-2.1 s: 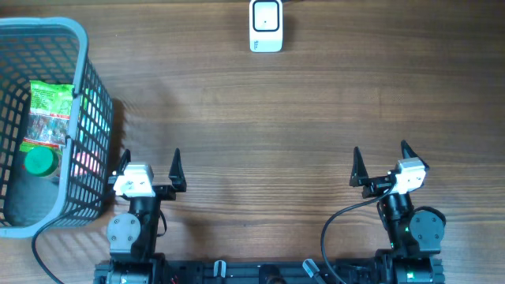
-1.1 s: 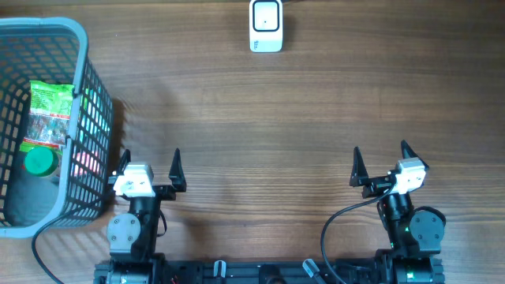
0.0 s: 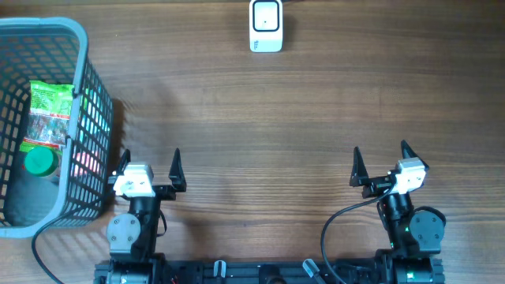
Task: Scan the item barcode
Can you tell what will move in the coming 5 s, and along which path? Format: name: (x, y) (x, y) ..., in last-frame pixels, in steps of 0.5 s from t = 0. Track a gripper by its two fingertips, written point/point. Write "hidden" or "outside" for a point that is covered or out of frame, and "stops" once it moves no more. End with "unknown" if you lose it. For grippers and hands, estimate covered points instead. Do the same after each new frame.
jar with green lid: (43, 164) (43, 164) (43, 164) (43, 164) (33, 155) (53, 118) (205, 38) (280, 115) (291, 129) stops
green snack bag: (52, 118) (52, 118) (52, 118) (52, 118) (52, 118) (52, 118) hidden (52, 118) (52, 118) (52, 118) (44, 110)
robot's left gripper: (132, 150)/(175, 150) (132, 129)/(179, 137) (40, 100)/(87, 70) (1, 188)/(14, 145) (44, 180)/(58, 154) outside (217, 41)/(239, 28) (281, 123)/(302, 118) (251, 74)/(298, 62) outside (56, 152)/(62, 116)

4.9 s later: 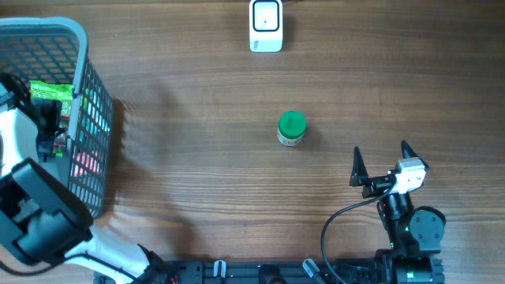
green snack bag: (52, 118) (9, 79) (177, 90) (239, 128) (235, 129) stops
small pink tissue pack: (85, 164) (85, 164) (85, 164) (85, 164) (85, 164) (85, 164) (23, 116) (202, 111) (260, 161) (262, 173) (262, 173)
robot's left gripper: (48, 152)/(55, 114) (18, 104)/(18, 104) (171, 98)/(172, 97) (210, 104)/(249, 92) outside (86, 191)/(86, 154) (42, 142)/(43, 134) (218, 86)/(227, 81) (250, 177)/(262, 174) (91, 101)/(130, 61) (24, 116)/(57, 86)

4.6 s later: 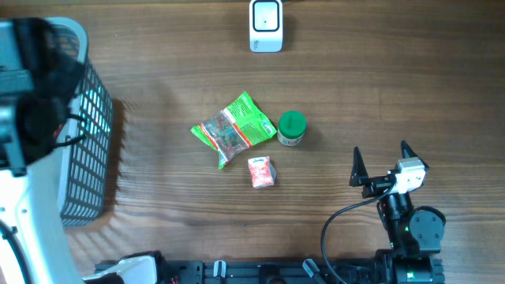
jar with green lid: (291, 129) (291, 129) (291, 129) (291, 129) (291, 129) (291, 129) (288, 127) (285, 126) stops
light teal packet: (95, 118) (92, 119) (89, 120) (22, 33) (300, 94) (335, 118) (329, 121) stops
robot's left gripper: (31, 122)/(57, 70) (36, 111)/(69, 86) (87, 124)/(105, 113) (10, 28)/(16, 23) (346, 89)/(352, 91) (328, 120)/(336, 121) (303, 39)/(351, 42) outside (29, 168)/(38, 132) (36, 156)/(54, 123) (45, 157)/(63, 127)

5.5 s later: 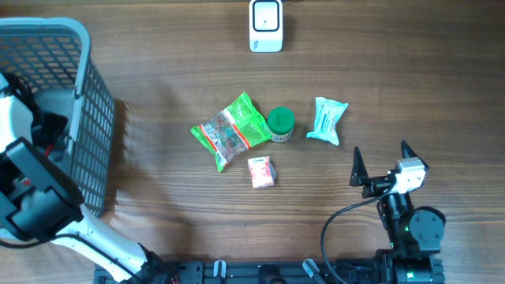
red Nescafe stick sachet: (42, 158) (39, 155) (36, 155) (76, 49) (266, 85) (288, 142) (284, 153) stops
robot's left gripper: (38, 165)/(58, 134) (37, 160)/(57, 130) (40, 142)/(40, 142) (26, 61)/(26, 61) (283, 94)/(283, 94) (311, 143)/(311, 143) (292, 131)/(329, 137) outside outside outside outside
robot's right gripper: (357, 148)/(400, 142) (357, 148)/(400, 142) (357, 148)/(400, 142) (357, 148)/(400, 142) (357, 148)/(400, 142) (357, 148)/(400, 142) (357, 148)/(400, 142) (355, 148)/(398, 142) (337, 155)/(353, 144) (341, 117)/(341, 117) (308, 156)/(308, 156)

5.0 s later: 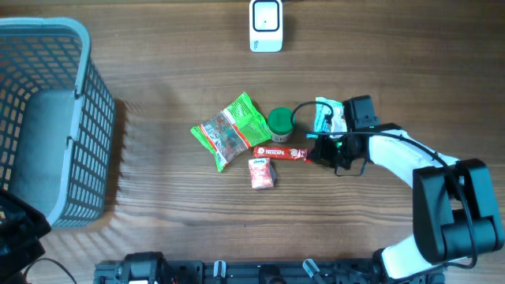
jar with green lid: (281, 125) (281, 125) (281, 125) (281, 125) hidden (271, 121) (273, 124) (275, 126) stops
red Nescafe stick sachet: (283, 154) (288, 153) (293, 155) (294, 156) (295, 158) (294, 161) (287, 173) (279, 147) (276, 96) (275, 49) (281, 10)
robot's left gripper: outside outside/(10, 166) outside/(72, 258) outside/(72, 262) outside outside outside outside (7, 216)/(76, 208) (104, 159)/(154, 161) (92, 166)/(142, 160)
robot's right gripper: (308, 156)/(308, 156) (312, 138)/(312, 138) (302, 158)/(303, 158) (312, 157)/(313, 157) (287, 150)/(319, 138) (280, 165)/(298, 151) (282, 157)/(282, 156) (255, 140)/(256, 140) (276, 65)/(276, 65) outside outside

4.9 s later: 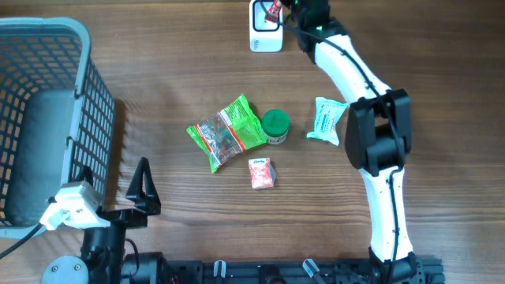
light teal packet: (327, 121) (327, 121) (327, 121) (327, 121) (327, 121) (319, 133) (316, 110) (308, 77) (251, 70) (222, 66) (219, 60)
red Nescafe stick sachet: (275, 8) (319, 24) (471, 100) (498, 115) stops
robot's left gripper: (92, 166)/(142, 160) (93, 166)/(143, 160) (130, 138)/(175, 144) (134, 154)/(175, 154) (148, 195)/(185, 191) (148, 191)/(185, 188) stops
robot's right gripper: outside outside/(316, 0) outside (472, 45)/(493, 78) (326, 105)/(352, 118) (325, 123)/(326, 124) (317, 112)/(318, 113) (304, 68)/(304, 69) (268, 59)/(268, 59) (200, 88)/(199, 86) (217, 120)/(216, 118)

